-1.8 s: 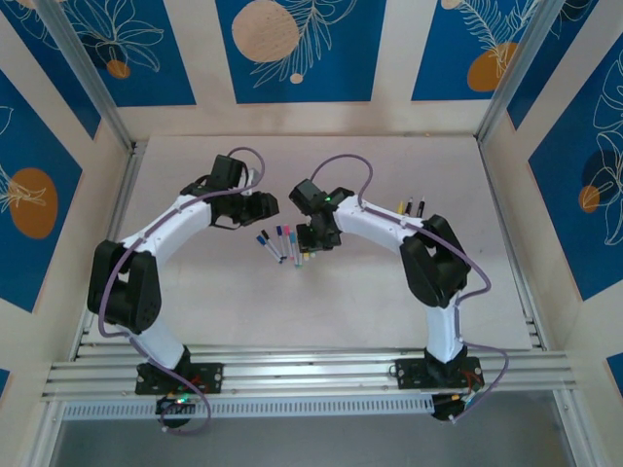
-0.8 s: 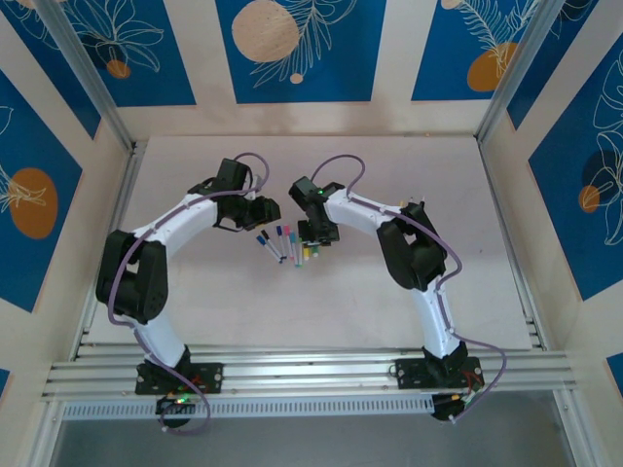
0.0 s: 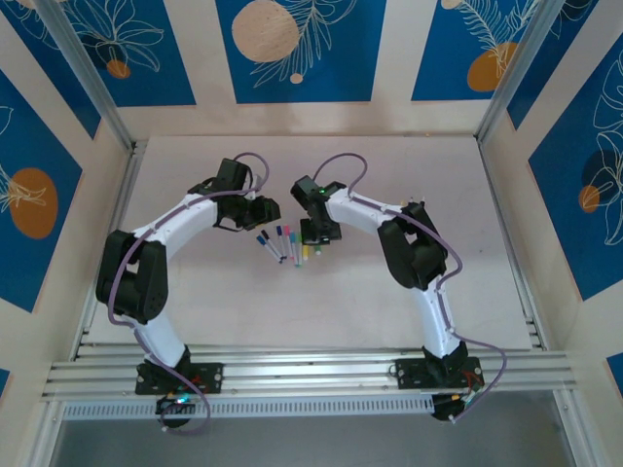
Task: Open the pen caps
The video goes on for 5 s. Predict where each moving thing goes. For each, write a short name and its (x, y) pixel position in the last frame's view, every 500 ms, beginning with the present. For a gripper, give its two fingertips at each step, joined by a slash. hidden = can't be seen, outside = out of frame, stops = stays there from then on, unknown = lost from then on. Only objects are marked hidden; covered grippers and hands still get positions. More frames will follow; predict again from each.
green highlighter pen: (317, 234) (305, 230) (293, 225) (287, 229) (284, 228) (285, 228) (285, 229) (292, 262) (329, 242) (356, 217) (379, 198)
robot's left gripper: (268, 222)/(279, 217) (272, 220)/(285, 215) (274, 215)/(287, 209) (275, 212)/(287, 206) (281, 209)/(285, 207) (286, 207)/(287, 207) (285, 208)/(287, 207) (262, 174)/(263, 173) (247, 162)/(248, 161) (228, 193)/(229, 193) (223, 207)/(224, 206)
robot's right gripper: (319, 242)/(319, 242) (310, 232)/(311, 232) (295, 232)/(295, 232) (289, 238)/(289, 238) (286, 234)/(287, 234) (282, 235)/(291, 234) (286, 236)/(286, 236) (293, 271)/(295, 271) (329, 256)/(331, 255) (365, 208)/(367, 208) (377, 206)/(378, 206)

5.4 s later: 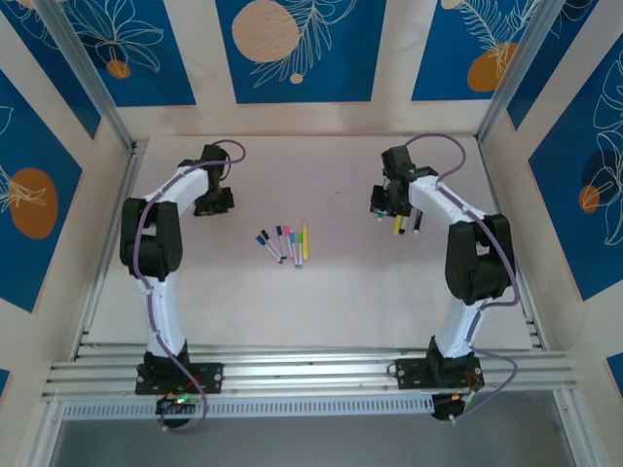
green highlighter pen: (383, 201) (387, 207) (388, 213) stops
robot's left gripper: (218, 212)/(220, 212) (217, 216)/(219, 216) (215, 217)/(220, 216) (212, 217)/(220, 216) (222, 178)/(233, 176) (260, 211)/(269, 208) (264, 212)/(272, 209) (265, 215)/(272, 212) stops
robot's right gripper: (381, 209)/(382, 209) (385, 215)/(387, 215) (383, 224)/(391, 225) (382, 223)/(393, 225) (355, 201)/(366, 203) (306, 242)/(318, 241) (304, 244)/(313, 243) (305, 247)/(313, 246) (306, 247)/(314, 246) (310, 247)/(315, 246) (315, 245)/(318, 244)

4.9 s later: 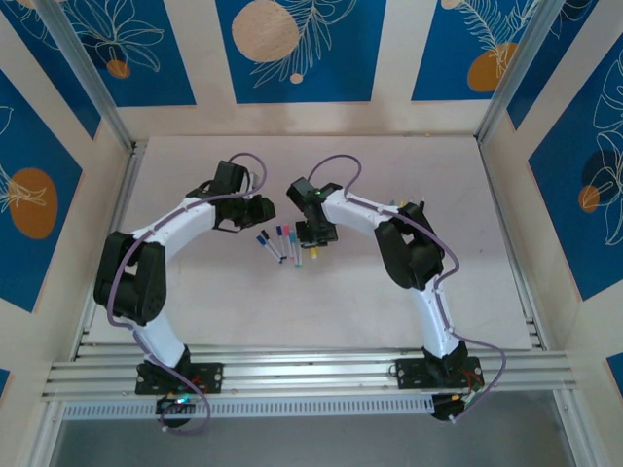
yellow highlighter pen: (312, 238) (327, 231) (306, 224) (291, 221) (287, 222) (287, 222) (294, 238) (311, 251) (345, 213) (364, 209) (372, 212)
robot's left gripper: (267, 217)/(273, 214) (269, 215)/(279, 211) (277, 206)/(288, 199) (283, 205)/(292, 199) (288, 202)/(291, 200) (289, 202)/(292, 200) (288, 194)/(291, 192) (273, 160)/(277, 158) (232, 196)/(237, 194) (226, 211)/(230, 210) (224, 216)/(228, 215)
robot's right gripper: (314, 245)/(317, 245) (325, 238)/(328, 238) (301, 228)/(303, 228) (289, 229)/(290, 229) (287, 229)/(289, 229) (286, 231)/(288, 231) (289, 236)/(290, 236) (310, 261)/(312, 260) (347, 221)/(349, 221) (361, 218)/(363, 218) (370, 220)/(372, 220)

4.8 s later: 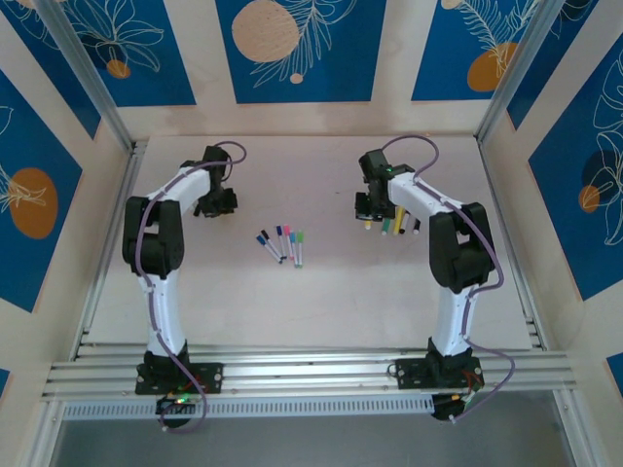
yellow highlighter pen: (369, 210) (376, 216) (377, 218) stops
white marker with green tip: (300, 250) (300, 250) (300, 250) (300, 250) (300, 250) (300, 250) (300, 250) (302, 249) (303, 249) (309, 238) (317, 222)
green marker cap: (300, 237) (300, 237) (300, 237) (300, 237) hidden hidden hidden hidden hidden hidden (314, 209)
robot's left gripper: (224, 214)/(228, 213) (225, 215)/(230, 214) (225, 213)/(233, 212) (224, 199)/(234, 197) (250, 192)/(263, 186) (258, 197)/(268, 192) (262, 208)/(270, 203) (262, 209)/(270, 205) (263, 211)/(271, 206) (269, 213)/(278, 209) (282, 205)/(293, 200)
robot's right gripper: (367, 217)/(369, 217) (374, 223)/(376, 223) (376, 224)/(385, 225) (369, 208)/(379, 209) (312, 231)/(321, 230) (302, 242)/(307, 241) (300, 248)/(306, 247) (299, 252)/(305, 251) (303, 252)/(307, 251) (317, 250)/(317, 250) (315, 226)/(315, 226)

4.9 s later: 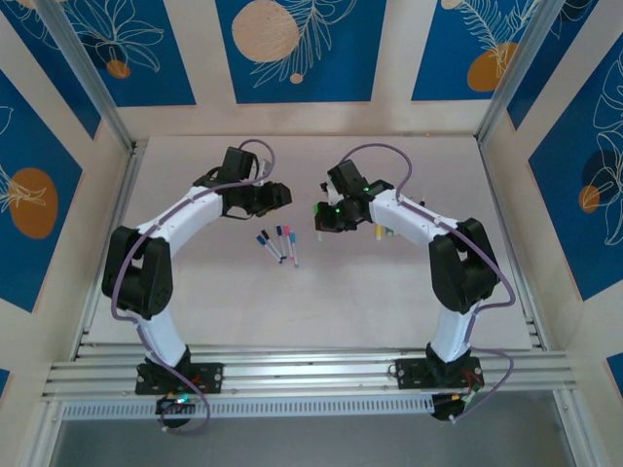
white marker with green tip: (318, 223) (311, 221) (304, 217) (301, 217) (302, 217) (304, 218) (296, 277) (327, 242) (348, 218) (353, 218) (359, 218)
green marker cap: (315, 209) (308, 208) (301, 204) (299, 204) (299, 204) (301, 204) (287, 185) (266, 196) (246, 207) (242, 214) (237, 221)
robot's left gripper: (281, 207)/(292, 202) (291, 205)/(301, 199) (296, 205)/(306, 200) (303, 204)/(305, 203) (304, 203)/(306, 202) (305, 203)/(307, 202) (293, 183)/(295, 182) (275, 187)/(277, 186) (244, 206)/(246, 206) (236, 217)/(239, 217) (233, 217)/(240, 217)
robot's right gripper: (318, 227)/(319, 227) (309, 226)/(309, 226) (304, 220)/(304, 220) (301, 220)/(301, 220) (296, 223)/(304, 223) (300, 228)/(301, 228) (293, 283)/(294, 283) (320, 248)/(320, 248) (346, 225)/(347, 225) (354, 225)/(355, 225) (359, 227)/(360, 227)

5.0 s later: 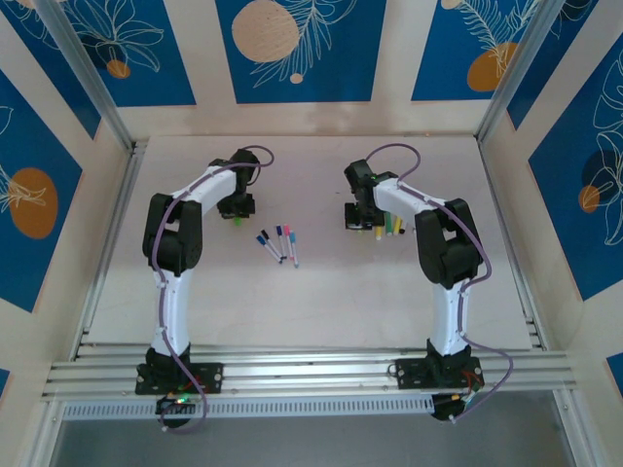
white marker with light blue cap: (295, 250) (295, 250) (295, 250) (295, 250) (295, 250) (295, 250) (296, 250) (297, 249) (298, 248) (300, 238) (295, 230)
robot's left gripper: (233, 217)/(240, 217) (234, 210)/(241, 210) (234, 200)/(242, 199) (246, 192)/(254, 189) (250, 207)/(257, 204) (251, 206)/(258, 203) (252, 208)/(258, 206) (252, 208)/(259, 206) (253, 208)/(259, 205) (261, 206)/(271, 202) (275, 205)/(285, 200)
robot's right gripper: (359, 227)/(360, 227) (364, 227)/(371, 227) (364, 224)/(372, 224) (317, 228)/(328, 227) (292, 249)/(301, 247) (293, 250)/(299, 249) (295, 254)/(300, 253) (296, 254)/(303, 252) (301, 252)/(301, 252) (309, 245)/(309, 245) (295, 236)/(295, 236)

